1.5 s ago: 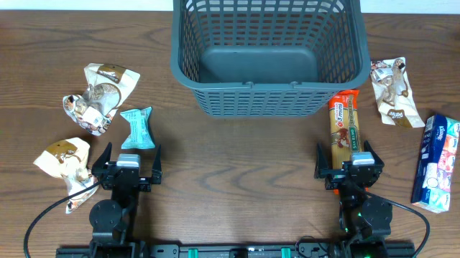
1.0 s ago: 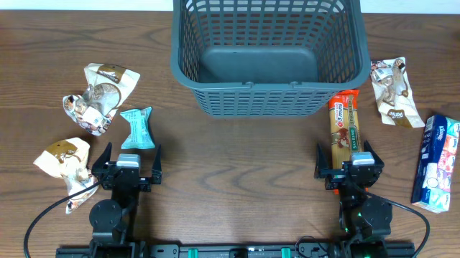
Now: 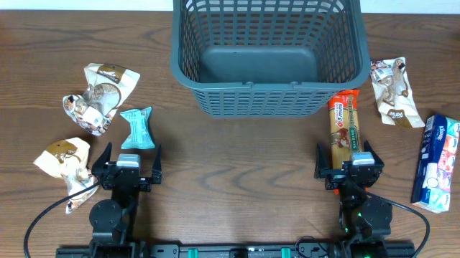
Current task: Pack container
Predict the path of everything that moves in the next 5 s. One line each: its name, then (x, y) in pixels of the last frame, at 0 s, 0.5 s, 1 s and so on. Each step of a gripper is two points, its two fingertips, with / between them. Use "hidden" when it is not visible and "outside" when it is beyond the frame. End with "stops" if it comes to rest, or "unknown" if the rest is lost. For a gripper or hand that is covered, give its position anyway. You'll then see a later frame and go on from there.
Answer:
robot's right gripper: (322, 146)/(362, 143) (337, 143)/(376, 147) (381, 147)/(432, 160) (379, 131)/(427, 139) (357, 142)/(395, 146) (346, 138)/(380, 142) (339, 137)/(370, 141) (336, 137)/(366, 141) (328, 138)/(358, 139) (338, 138)/(352, 139) (347, 134)/(348, 134)

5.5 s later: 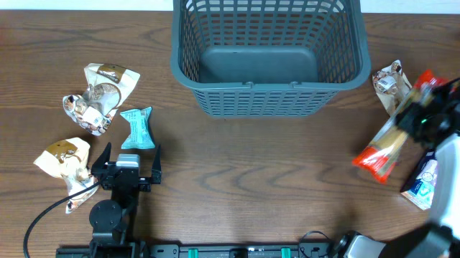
orange spaghetti packet: (401, 126) (425, 59) (285, 30) (264, 44) (263, 68) (262, 83) stops
robot's right gripper: (406, 118)/(407, 119) (429, 37)/(431, 37) (282, 21)/(283, 19) (262, 42)/(262, 41) (262, 78)/(263, 75) (255, 62)/(276, 35) (455, 38)/outside outside (455, 138)/outside (433, 147)/outside (422, 154)/(448, 178)

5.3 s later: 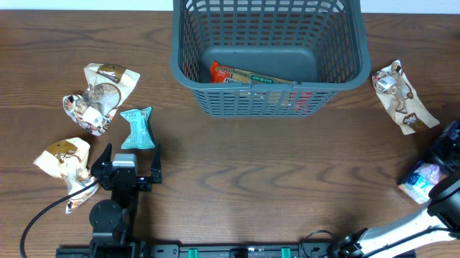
blue Kleenex tissue multipack: (434, 163) (387, 113) (340, 63) (293, 13) (282, 51) (277, 67) (274, 67) (273, 65) (271, 62) stops
robot's right gripper: (435, 165)/(438, 167) (440, 140)/(444, 143) outside (295, 17)/(298, 10) (282, 63)/(283, 58) (280, 83)/(286, 57) (278, 24)/outside (404, 7)/outside (411, 53)/(452, 49) (391, 83)/(423, 80) (376, 99)/(405, 97)

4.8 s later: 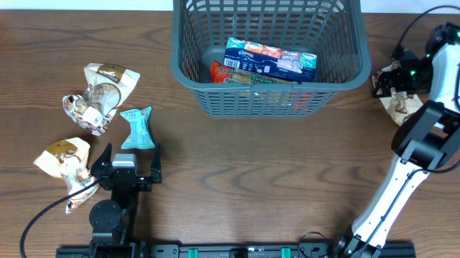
beige and brown snack pouch: (402, 99) (401, 99) (397, 98) (395, 92) (406, 49) (368, 23) (268, 45) (255, 62) (246, 73) stops
robot's left gripper: (112, 145)/(152, 146) (112, 145)/(152, 146) (112, 145)/(152, 146) (112, 145)/(152, 146) (112, 145)/(152, 146) (112, 145)/(152, 146) (112, 145)/(152, 146) (112, 145)/(152, 147) (111, 149)/(151, 150) (53, 141)/(105, 131) (51, 114)/(100, 107)
robot's right gripper: (378, 96)/(407, 94) (379, 98)/(404, 97) (383, 106)/(402, 105) (384, 102)/(386, 102) (413, 40)/(416, 40) (347, 1)/outside (259, 54)/(259, 51) (249, 87)/(255, 60) (265, 43)/(285, 13) (439, 9)/outside (412, 52)/(447, 69)

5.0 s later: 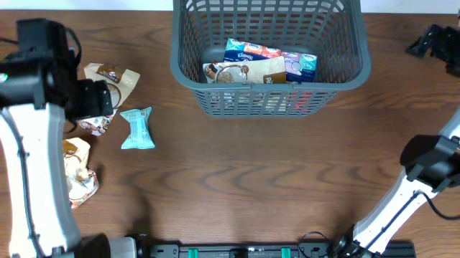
small teal packet: (137, 129) (137, 129) (137, 129) (137, 129) (137, 129) (135, 122) (124, 75) (193, 16) (252, 30) (256, 50) (252, 63)
robot's left gripper: (53, 112)/(101, 106) (82, 100)/(120, 94) (107, 127)/(140, 124) (120, 138)/(151, 135) (127, 133)/(151, 131) (137, 133)/(138, 132) (115, 73)/(116, 73) (182, 9)/(183, 10) (235, 32)/(235, 33) (238, 58)/(239, 67) (220, 37)/(235, 71)
robot's right gripper: (410, 53)/(444, 70) (390, 56)/(423, 70) (383, 60)/(416, 73) (371, 57)/(403, 67) (371, 57)/(405, 67) (373, 59)/(406, 67) (373, 59)/(407, 68) stops

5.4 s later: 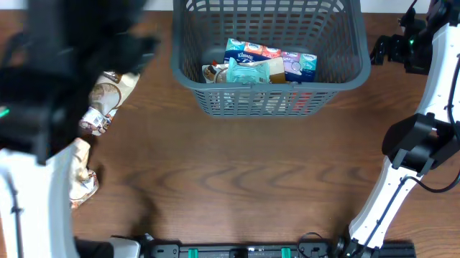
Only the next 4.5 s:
beige and brown snack pouch: (101, 97) (101, 97) (101, 97) (101, 97) (105, 93) (110, 88) (112, 20) (252, 21) (247, 49) (243, 62)
robot's left gripper: outside/(142, 34) (35, 52)/(82, 62) (61, 64)/(97, 72) (78, 86)/(109, 92) (88, 94)/(101, 96) (103, 86)/(105, 86) outside (232, 7)/(233, 10) (239, 49)/(239, 51) (232, 45)/(239, 77)

